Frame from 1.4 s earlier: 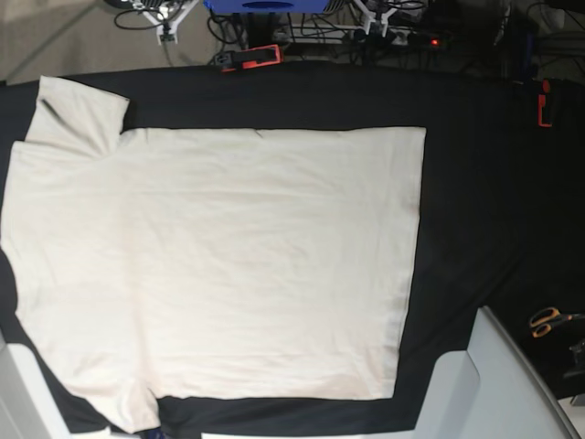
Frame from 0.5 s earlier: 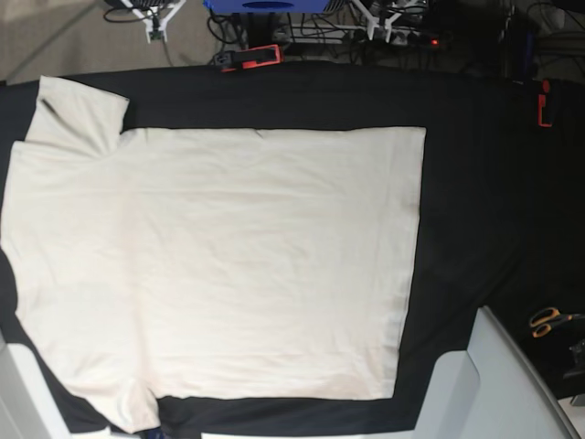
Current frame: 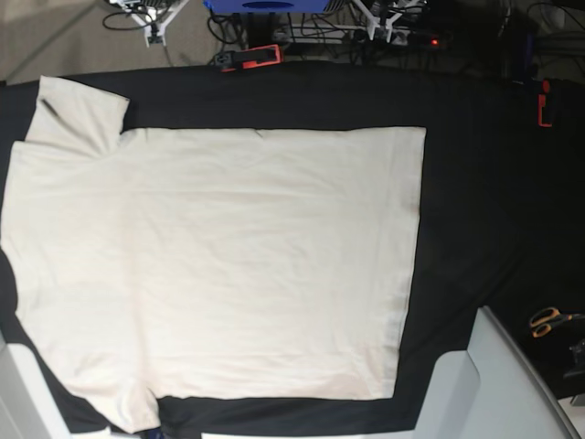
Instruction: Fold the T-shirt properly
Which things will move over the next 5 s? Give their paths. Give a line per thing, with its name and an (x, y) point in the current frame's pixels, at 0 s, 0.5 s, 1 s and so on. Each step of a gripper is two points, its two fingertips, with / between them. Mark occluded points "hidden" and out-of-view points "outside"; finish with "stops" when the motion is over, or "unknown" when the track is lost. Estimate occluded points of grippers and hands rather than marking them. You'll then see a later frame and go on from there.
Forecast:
robot's left gripper: (370, 7)/(369, 7) (373, 0)/outside outside (474, 51)/(473, 51) (475, 121)/(473, 121) (464, 129)/(461, 129) (463, 131)/(462, 131) (463, 131)/(462, 131) (462, 134)/(462, 134) (453, 127)/(431, 129) (433, 131)/(411, 136)
robot's right gripper: (168, 5)/(167, 5) outside outside (48, 26)/(47, 26) (54, 129)/(19, 127) (32, 109)/(10, 95) (43, 116)/(21, 102) (60, 103)/(36, 90) (52, 97)/(49, 95) (61, 99)/(60, 99) (60, 97)/(59, 96)

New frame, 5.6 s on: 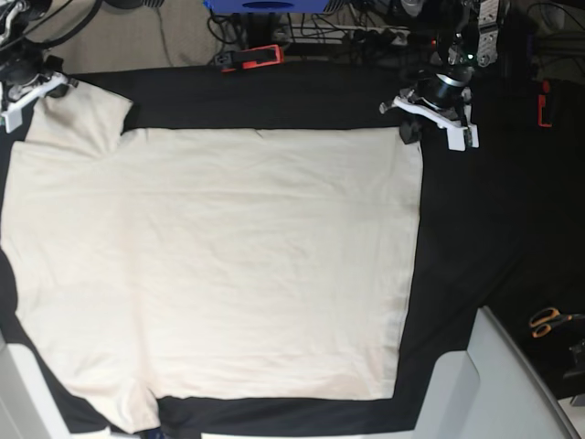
cream T-shirt: (207, 257) (207, 258) (207, 260) (203, 267) (202, 281) (203, 293) (204, 300) (205, 304) (205, 309) stops
robot's left gripper: (408, 138)/(406, 138) (406, 147)/(405, 147) (399, 170)/(397, 170) (396, 221)/(394, 221) (402, 239)/(400, 239) (391, 260)/(389, 260) (395, 277)/(393, 277) (400, 284)/(398, 285) (406, 301)/(404, 301) (406, 294)/(404, 294) (438, 335)/(394, 343)
robot's right gripper: (60, 96)/(59, 96) (33, 107)/(31, 107) (34, 156)/(33, 156) (34, 208)/(33, 208) (40, 246)/(39, 246) (54, 282)/(52, 281) (48, 308)/(47, 308) (46, 317)/(45, 316) (43, 324)/(42, 324) (48, 325)/(47, 324) (9, 331)/outside

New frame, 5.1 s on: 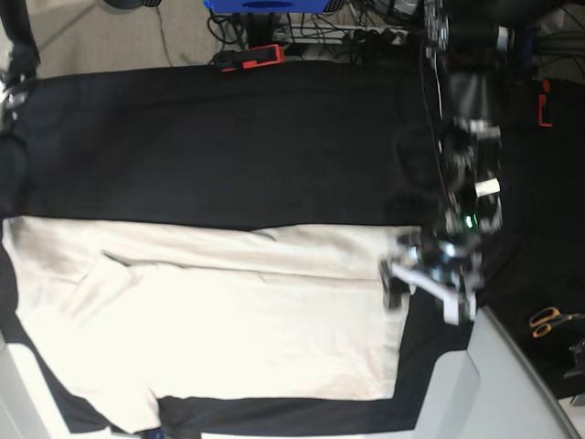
cream T-shirt: (206, 310) (206, 310) (206, 310) (206, 310) (206, 310) (206, 310) (206, 310) (206, 310) (206, 307) (210, 294) (214, 281)
robot's left gripper: (436, 306)/(391, 312) (420, 216)/(412, 217) (416, 203)/(412, 203) (416, 192)/(412, 193) (419, 189)/(415, 189) (420, 199)/(416, 199) (424, 203)/(389, 210) (422, 223)/(391, 245) (408, 242)/(378, 266) (387, 244)/(386, 245) (402, 197)/(401, 198)
robot's right gripper: outside (17, 223)/(14, 210) (8, 235)/(10, 207) (3, 255)/(5, 228) (4, 236)/(7, 208) (21, 253)/(24, 225) (25, 233)/(25, 232) (25, 231)/(26, 230) (25, 230)/(25, 229) (23, 228)/(23, 227) (16, 217)/(16, 216)

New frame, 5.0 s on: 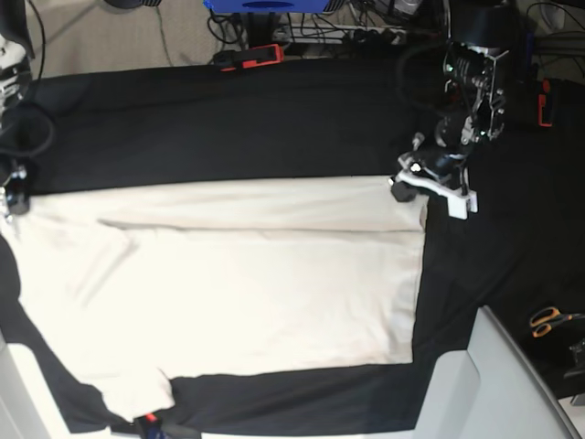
cream T-shirt: (214, 281) (217, 253) (219, 225) (222, 197) (228, 187) stops
robot's left gripper: (402, 197)/(401, 198) (412, 163)/(412, 164) (421, 124)/(420, 124) (431, 107)/(430, 107) (429, 104)/(428, 104) (429, 106)/(428, 106) (488, 94)/(457, 101) (546, 170)/(514, 180) (503, 211)/(468, 211) (512, 206)/(476, 204) (508, 204)/(472, 202)
robot's right gripper: (16, 217)/(16, 216) (22, 180)/(22, 179) (27, 146)/(27, 145) (24, 117)/(23, 116) (28, 112)/(28, 111) (29, 114)/(29, 113) (23, 99)/(11, 76) outside (26, 262)/(3, 250) (58, 253)/(31, 246) (43, 250)/(43, 250)

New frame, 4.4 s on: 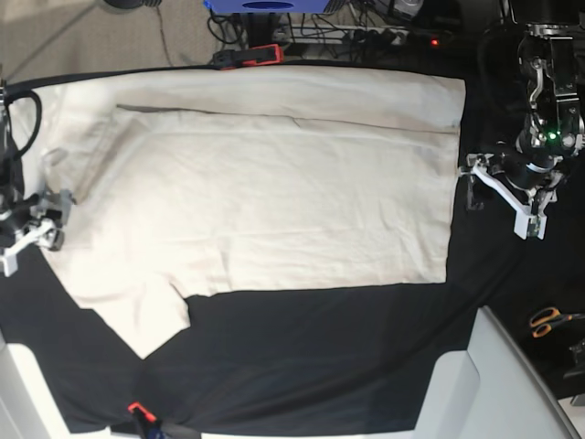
robot's left gripper: (509, 208)/(473, 206) (508, 204)/(472, 202) (506, 204)/(471, 202) (506, 204)/(470, 201) (506, 206)/(470, 203) (506, 207)/(470, 205) (507, 206)/(471, 204) (506, 205)/(471, 202) (507, 205)/(471, 203) (504, 248)/(458, 252) (465, 264)/(421, 272)
robot's right gripper: (55, 253)/(28, 246) (44, 250)/(43, 250) (43, 248)/(42, 248) (35, 245)/(34, 245) (58, 208)/(57, 208) (54, 270)/(31, 269) (64, 249)/(42, 245) (79, 251)/(58, 247) (66, 249)/(65, 249) stops

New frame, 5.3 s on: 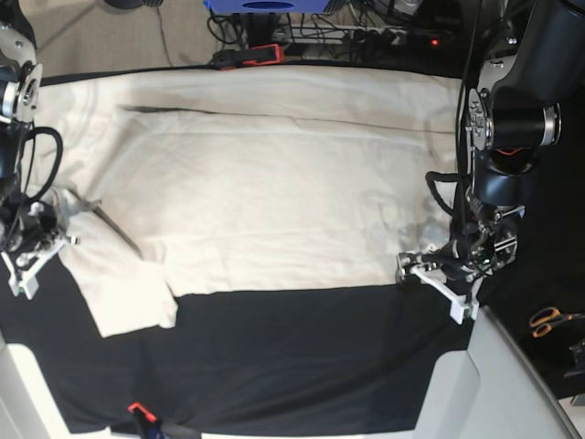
cream T-shirt: (230, 186) (230, 186) (230, 186) (232, 186) (234, 186) (235, 185) (237, 165) (238, 159) stops
robot's left gripper: (446, 274)/(401, 282) (436, 275)/(411, 279) (428, 276)/(426, 276) (448, 296)/(446, 296) (448, 290)/(447, 290) (444, 276)/(443, 276) (464, 240)/(463, 240) (444, 226)/(442, 226) stops
robot's right gripper: (61, 248)/(60, 248) (61, 243)/(60, 242) (61, 243)/(60, 243) (52, 282)/(51, 281) (53, 304)/(51, 303) (53, 281)/(52, 281) (57, 244)/(56, 244) (61, 268)/(31, 270) (117, 289)/(92, 292) (138, 276)/(113, 280) (125, 276)/(125, 276)

